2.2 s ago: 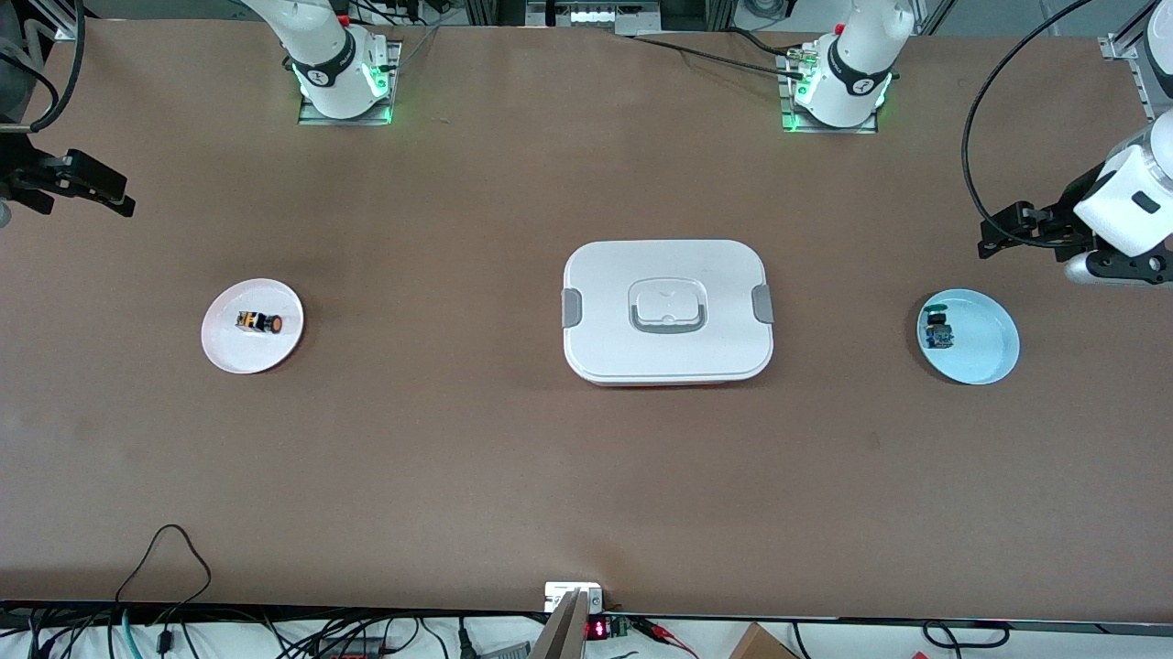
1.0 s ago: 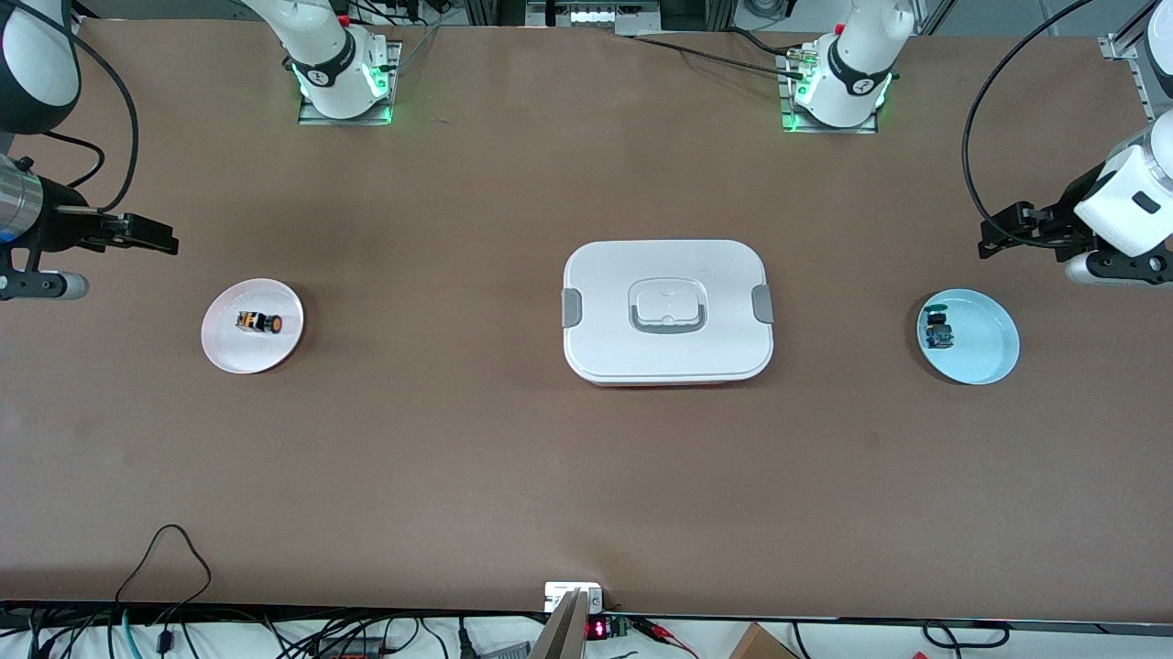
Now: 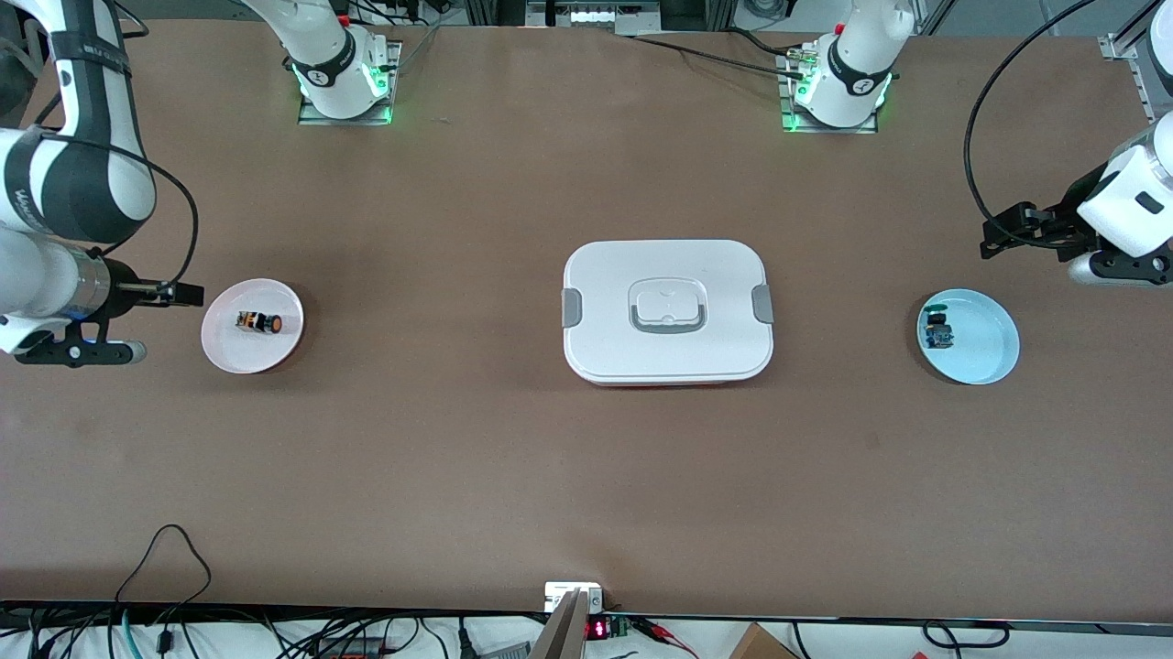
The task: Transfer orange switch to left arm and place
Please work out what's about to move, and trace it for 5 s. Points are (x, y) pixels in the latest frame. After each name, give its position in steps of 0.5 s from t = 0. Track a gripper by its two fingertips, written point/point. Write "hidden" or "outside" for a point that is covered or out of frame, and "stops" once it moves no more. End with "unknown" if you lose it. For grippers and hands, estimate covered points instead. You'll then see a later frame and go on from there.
robot's right gripper: (134, 296)/(197, 298) (166, 319)/(224, 320) (197, 325)/(251, 325) (218, 323)/(268, 323) (224, 321)/(273, 321) (227, 321)/(275, 321) (232, 319)/(279, 320) (234, 318)/(281, 319) (242, 320)/(277, 321) (241, 320)/(277, 319) (234, 310)/(276, 305)

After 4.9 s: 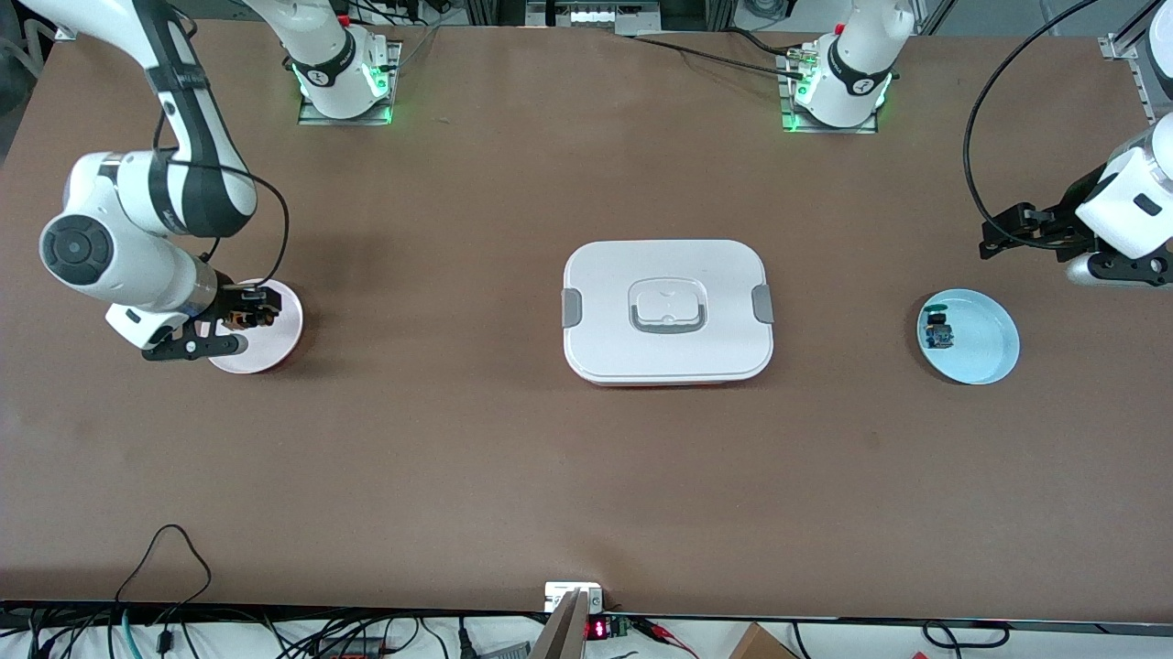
orange and black switch: (255, 309) (258, 289) (322, 257) (387, 225) (460, 215) (514, 215) (534, 211) (547, 209) (552, 209) stops
robot's left gripper: (983, 253)/(1054, 256) (981, 254)/(1051, 258) (945, 252)/(1006, 257) (929, 216)/(928, 221) (828, 222)/(810, 228) (690, 246)/(679, 250) (557, 237)/(558, 238) (568, 225)/(566, 229) (545, 205)/(547, 211) stops
robot's right gripper: (232, 315)/(272, 311) (230, 301)/(273, 293) (266, 283)/(309, 257) (358, 244)/(388, 197) (471, 240)/(492, 185) (524, 249)/(532, 190) (556, 244)/(560, 183) (564, 239)/(567, 178) (568, 240)/(571, 179) (568, 241)/(572, 180) (563, 248)/(567, 169)

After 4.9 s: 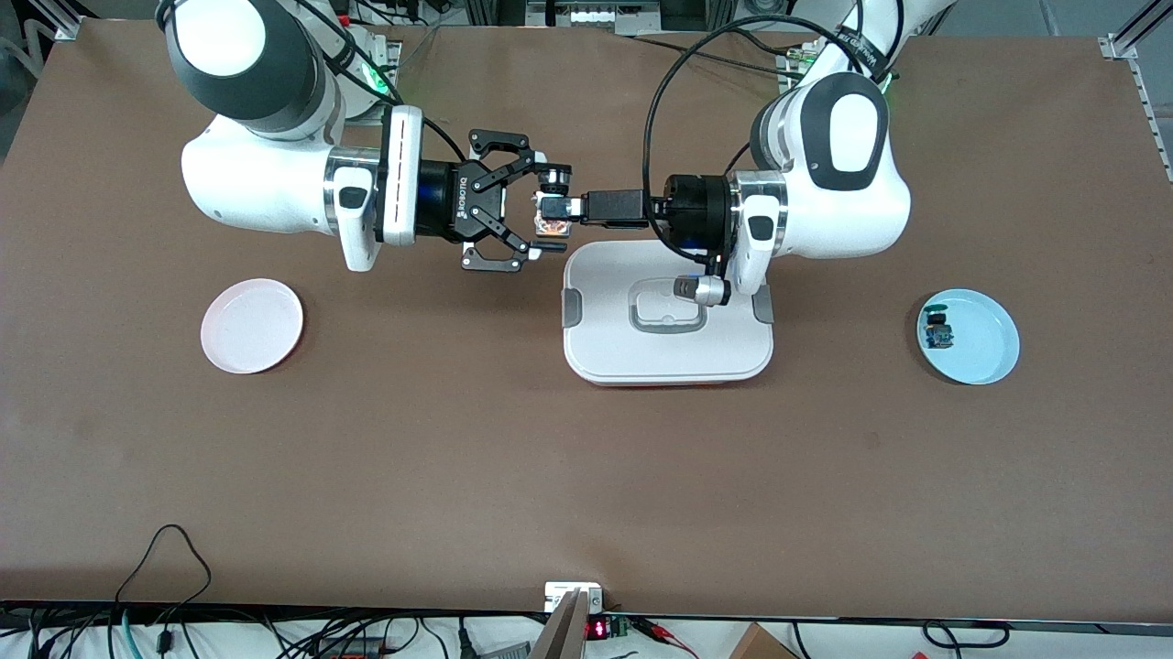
orange and black switch: (554, 207) (582, 208) (700, 243) (823, 256) (946, 269) (1011, 293) (1015, 318) (1000, 336) (993, 342) stops
robot's left gripper: (540, 207)/(541, 210) (566, 211)/(565, 214) (696, 245)/(695, 249) (833, 251)/(842, 255) (937, 263)/(955, 266) (1002, 296)/(1024, 299) (1008, 323)/(1029, 325) (993, 341)/(1013, 344) (977, 347)/(996, 350) (970, 348)/(1012, 355) (991, 338)/(1051, 344)
robot's right gripper: (567, 243)/(570, 175) (562, 249)/(567, 168) (501, 280)/(508, 198) (374, 315)/(379, 237) (365, 310)/(370, 240) (331, 309)/(346, 255) (283, 303)/(317, 272) (239, 298)/(290, 281) (126, 257)/(191, 246) (52, 237)/(129, 235) (39, 229)/(114, 234)

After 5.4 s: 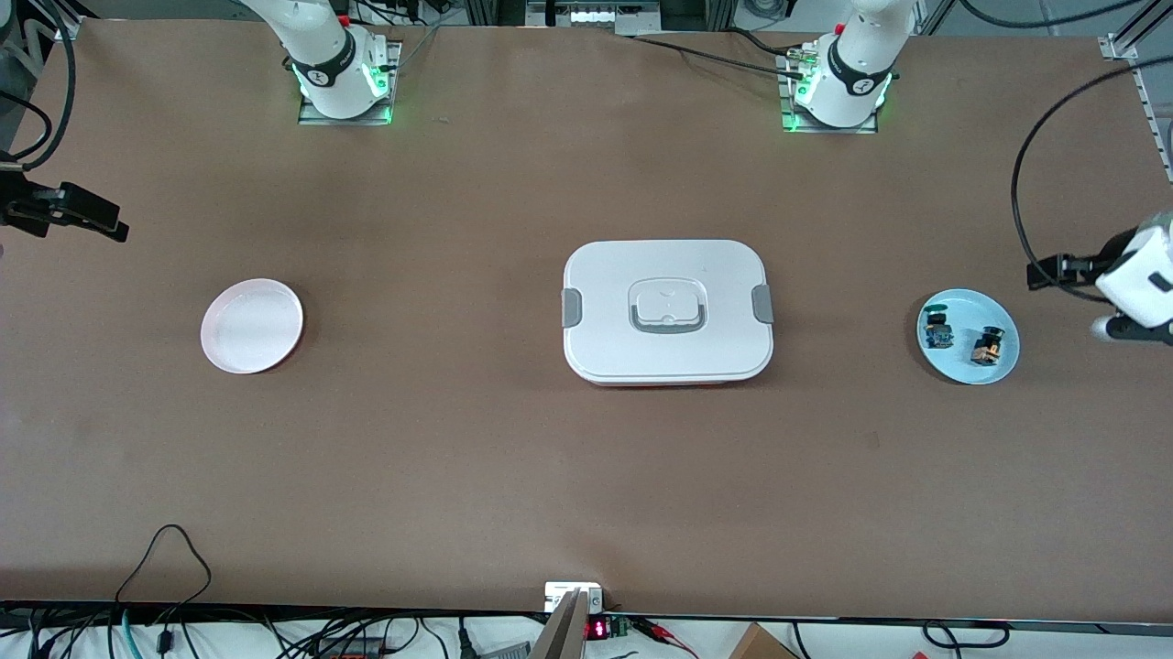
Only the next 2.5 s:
robot's left gripper: (1032, 285)/(1106, 287) (1028, 249)/(1112, 255) (985, 239)/(1068, 256) (975, 208)/(1051, 220) (978, 225)/(1053, 233) (972, 226)/(1045, 235)

